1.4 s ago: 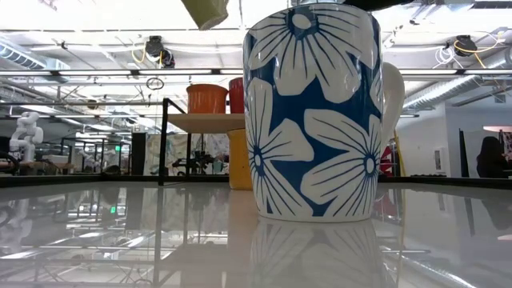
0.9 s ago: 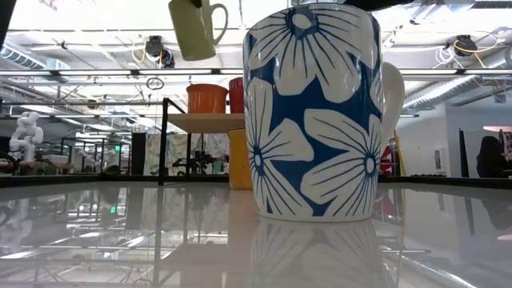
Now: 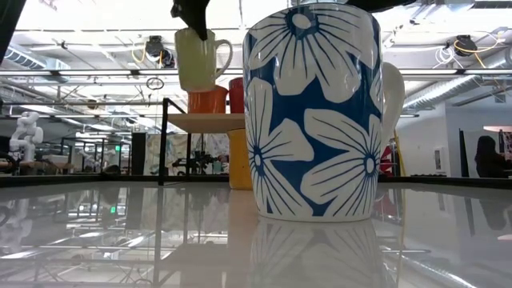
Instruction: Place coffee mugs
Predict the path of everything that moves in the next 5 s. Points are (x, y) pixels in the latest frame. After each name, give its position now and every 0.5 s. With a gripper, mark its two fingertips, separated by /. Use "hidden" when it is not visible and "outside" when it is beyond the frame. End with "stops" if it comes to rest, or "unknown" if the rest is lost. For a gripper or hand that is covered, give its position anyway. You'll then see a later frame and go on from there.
light green mug: (198, 60) (198, 69) (197, 77) (197, 82) (197, 85) stops
robot's left gripper: (203, 41)/(204, 40) (204, 57)/(206, 57) (203, 60)/(205, 60) (202, 63)/(203, 62) (201, 68)/(202, 68) (199, 69)/(204, 67) (194, 49)/(198, 47) outside outside (256, 64)/(249, 64) (268, 82)/(264, 79)
robot's right gripper: (335, 16)/(335, 16) (336, 16)/(336, 16) (336, 17)/(336, 17) (338, 21)/(338, 21) (338, 20)/(338, 20) (338, 20)/(338, 20) (337, 19)/(337, 19) (313, 10)/(313, 10) (323, 30)/(323, 30) (354, 61)/(354, 61) (372, 67)/(372, 67)

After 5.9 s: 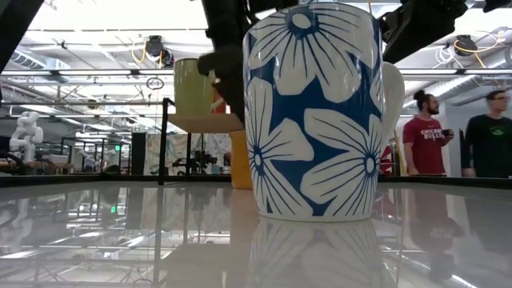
mustard yellow mug: (261, 158) (260, 158) (255, 158) (246, 158) (248, 105) (256, 73) (262, 48) (259, 33) (255, 16) (252, 40) (251, 65)
robot's left gripper: (255, 124)/(248, 127) (264, 128)/(260, 128) (242, 153)/(238, 154) (238, 147)/(237, 148) (250, 92)/(250, 92) (263, 59)/(263, 58) (270, 38)/(270, 37) (267, 26)/(268, 25) (259, 0)/outside (263, 40)/(264, 39) (261, 71)/(263, 70)
robot's right gripper: (376, 67)/(376, 67) (375, 66)/(375, 66) (373, 65)/(373, 65) (369, 60)/(369, 60) (366, 59)/(366, 59) (361, 56)/(361, 56) (361, 56)/(361, 56) (361, 56)/(361, 56) (359, 55)/(359, 55) stops

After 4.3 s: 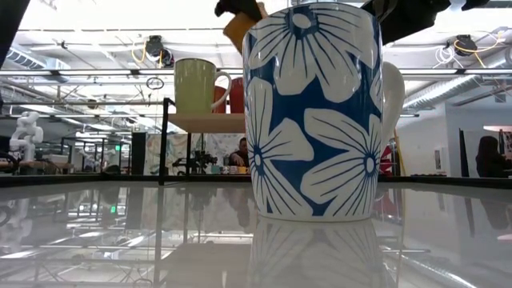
mustard yellow mug: (252, 30) (252, 55) (251, 79) (251, 85) (254, 88) stops
robot's left gripper: (259, 24)/(260, 23) (263, 64)/(265, 63) (257, 73)/(259, 72) (256, 73)/(258, 72) (255, 73)/(261, 71) (258, 66)/(266, 64) (263, 43)/(276, 40) outside (221, 17)/(229, 13) (194, 60)/(198, 57) (198, 75)/(203, 74)
robot's right gripper: (356, 52)/(356, 52) (357, 52)/(357, 52) (358, 53)/(358, 53) (358, 53)/(358, 53) (353, 47)/(353, 47) (339, 34)/(339, 34) (314, 34)/(314, 34) (286, 71)/(286, 71) (278, 94)/(278, 94) (284, 91)/(284, 91) (277, 93)/(277, 93)

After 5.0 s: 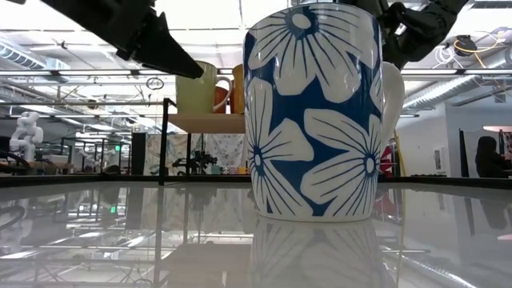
robot's left gripper: (198, 75)/(203, 74) (200, 76)/(205, 75) (199, 79)/(204, 80) (199, 79)/(204, 80) (199, 80)/(204, 80) (199, 79)/(204, 79) (200, 78)/(205, 77) (212, 64)/(212, 57) (209, 53)/(199, 40) (197, 78)/(187, 69) (192, 84)/(181, 75)
robot's right gripper: (277, 93)/(277, 93) (274, 104)/(274, 104) (277, 105)/(277, 105) (276, 98)/(276, 98) (269, 93)/(269, 93) (272, 94)/(272, 94) (272, 93)/(272, 93) (272, 92)/(272, 92) (287, 52)/(287, 52) outside outside

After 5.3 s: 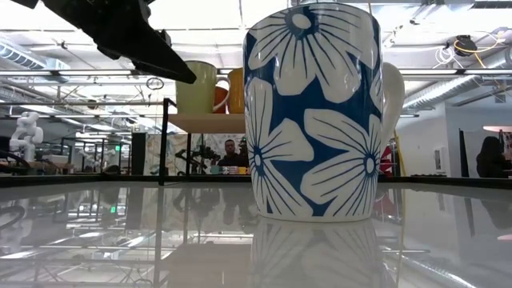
blue and white floral mug: (315, 112) (315, 112) (315, 112) (320, 113) (324, 114) (325, 109) (308, 84) (291, 59) (279, 36) (271, 26) (272, 20)
robot's left gripper: (195, 80)/(184, 70) (194, 82)/(184, 71) (193, 82)/(184, 70) (193, 82)/(184, 71) (193, 82)/(184, 71) (193, 82)/(184, 71) (203, 73)/(199, 62) (203, 72)/(201, 63) (214, 56)/(218, 39) (217, 41)/(223, 22) (224, 21)/(228, 2)
robot's right gripper: outside outside outside/(341, 5) (375, 7)/(337, 36) (369, 81)/(355, 88) (347, 76)/(345, 76) (308, 20)/(308, 20) (290, 42)/(290, 42) (295, 32)/(294, 32) (292, 18)/(290, 17) (290, 17)/(288, 17)

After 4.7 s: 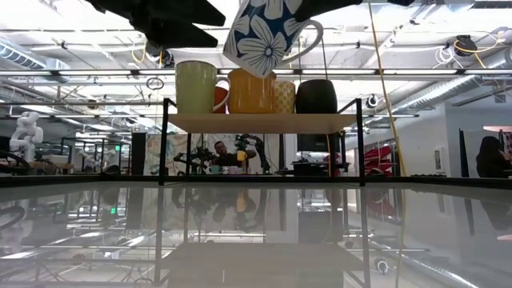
blue and white floral mug: (268, 23) (274, 18) (291, 11) (320, 14) (326, 13) (335, 62) (322, 80) (302, 79) (313, 56) (323, 41) (322, 44)
robot's left gripper: (218, 43)/(224, 22) outside outside outside outside outside outside (295, 3)/outside (283, 16)/(292, 11) (287, 3)/outside (306, 14)/(321, 10)
robot's right gripper: (291, 18)/(290, 18) (296, 10)/(294, 10) outside outside outside (377, 27)/(373, 28) (355, 59)/(352, 59) (327, 80)/(326, 79) (310, 65)/(310, 63) (323, 62)/(323, 61) (322, 62)/(322, 61)

